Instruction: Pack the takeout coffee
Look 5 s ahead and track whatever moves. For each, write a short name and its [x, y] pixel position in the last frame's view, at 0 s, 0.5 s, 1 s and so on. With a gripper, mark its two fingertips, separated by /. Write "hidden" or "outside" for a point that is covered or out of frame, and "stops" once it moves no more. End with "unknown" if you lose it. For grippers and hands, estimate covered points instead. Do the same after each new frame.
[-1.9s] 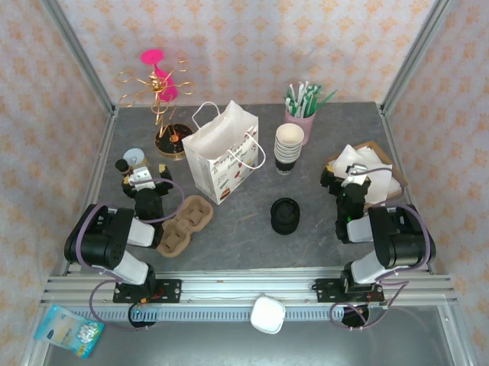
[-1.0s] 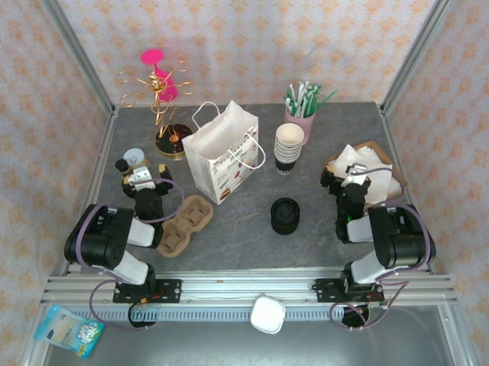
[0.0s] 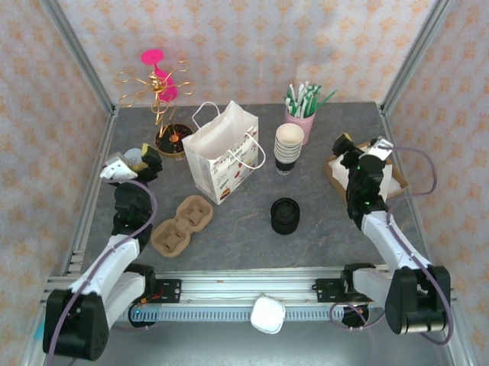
single paper cup: [289, 141] [289, 141] [289, 141] [289, 141] [290, 140] [296, 135] [303, 121] [315, 137] [315, 173] [311, 186] [309, 185]
stack of paper cups: [288, 149] [288, 149] [288, 149] [288, 149] [290, 149] [294, 147] [297, 148] stops
robot's left gripper: [119, 159]/[144, 146] [135, 151]/[157, 139] [197, 148]/[224, 146] [209, 144]/[238, 144] [210, 143]/[239, 144] [211, 142]/[240, 143] [211, 141]/[240, 141] [204, 143]/[233, 143] [210, 155]/[239, 157] [216, 160]/[244, 163] [216, 162]/[245, 166]
robot's right gripper: [347, 137]/[370, 150] [331, 133]/[352, 147] [298, 132]/[315, 140] [297, 134]/[305, 137] [301, 136]/[303, 136] [312, 133]/[312, 133] [318, 119]/[318, 119] [337, 122]/[337, 122] [329, 179]/[329, 179] [325, 182]/[325, 182] [321, 179]/[327, 182]

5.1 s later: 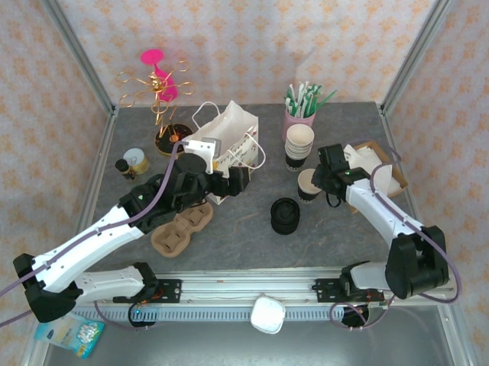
black cup lid: [285, 211] [285, 211] [285, 211] [285, 211] [285, 211] [286, 210] [287, 209] [287, 204] [288, 178] [292, 154] [296, 147]
robot's left gripper: [217, 164]/[245, 169] [247, 191]/[274, 207] [262, 197]/[283, 208] [268, 196]/[280, 201] [271, 202]/[277, 206] [273, 202]/[277, 205] [274, 203]/[277, 205] [274, 201]/[277, 202] [276, 180]/[279, 180] [291, 154]/[292, 152] [297, 152]/[297, 151]
robot's right gripper: [320, 177]/[328, 181] [321, 177]/[340, 186] [312, 189]/[333, 200] [311, 190]/[332, 202] [311, 190]/[332, 202] [310, 190]/[332, 202] [310, 190]/[332, 202] [310, 187]/[332, 200] [311, 161]/[327, 174] [311, 140]/[316, 152] [305, 133]/[308, 148]

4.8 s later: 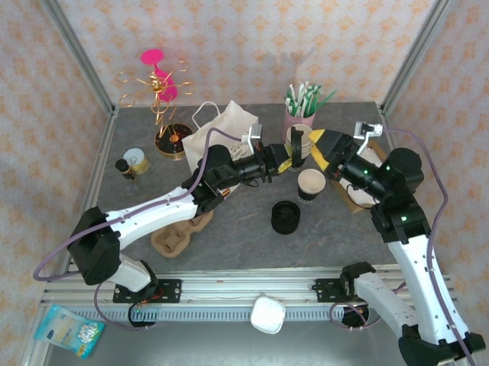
black cup lid: [296, 147] [296, 147] [296, 147] [295, 147] [294, 146] [293, 146] [293, 146] [299, 142] [303, 154] [307, 165] [311, 176]
robot's left gripper: [296, 152]/[296, 151] [297, 152]/[297, 151] [297, 152]/[297, 151] [297, 152]/[297, 150] [297, 151]/[297, 150] [297, 151]/[297, 150] [296, 154]/[297, 151] [281, 148]/[282, 143] [251, 153]/[255, 150] [235, 163]/[241, 161] [229, 165]/[236, 163]
robot's right gripper: [310, 135]/[312, 148] [299, 136]/[302, 150] [295, 138]/[299, 150] [296, 137]/[301, 148] [296, 137]/[300, 147] [296, 138]/[300, 147] [296, 139]/[300, 148] [300, 135]/[308, 145] [312, 149]/[329, 159] [317, 167]/[335, 173] [306, 173]/[325, 177]

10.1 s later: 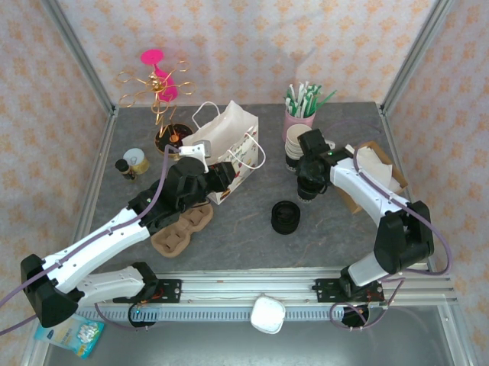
brown cardboard cup carrier: [182, 226] [182, 226] [182, 226] [182, 226] [182, 226] [182, 226] [182, 225] [182, 224] [186, 226] [196, 227] [205, 229]
robot's left gripper: [225, 167]/[232, 165] [225, 165]/[232, 163] [214, 161]/[222, 159] [169, 176]/[179, 172] [145, 194]/[155, 188] [128, 199]/[138, 191] [123, 200]/[134, 191] [122, 201]/[134, 190] [122, 201]/[134, 190] [122, 201]/[134, 191] [136, 209]/[149, 199]
robot's right gripper: [305, 171]/[323, 176] [302, 172]/[324, 177] [297, 156]/[324, 164] [255, 182]/[282, 179] [198, 223]/[220, 209] [179, 231]/[196, 218] [176, 227]/[190, 216] [176, 225]/[187, 216] [178, 224]/[188, 217] [183, 224]/[193, 218] [198, 223]/[209, 219]

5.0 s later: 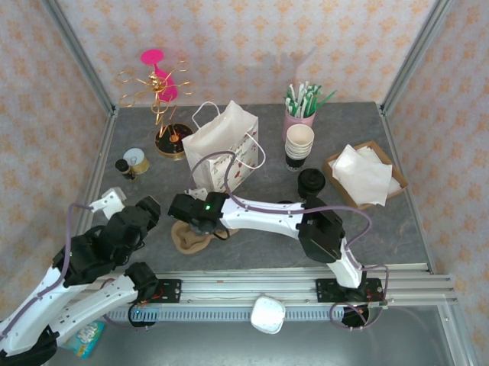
brown cardboard cup carrier: [206, 230] [214, 235] [214, 236] [216, 234] [217, 233] [218, 232] stops
robot's left gripper: [139, 210]/[152, 201] [167, 231]/[179, 223] [178, 242]/[187, 236] [180, 240]/[185, 236] [182, 238]/[184, 237] [184, 236]/[184, 235] [184, 235]/[184, 235] stops
robot's right gripper: [201, 224]/[212, 219] [207, 229]/[219, 225] [205, 229]/[217, 225] [207, 229]/[219, 225] [207, 228]/[221, 224] [205, 228]/[223, 223] [207, 229]/[226, 224] [209, 237]/[225, 228] [206, 251]/[211, 234] [201, 259]/[202, 249] [198, 254]/[198, 246]

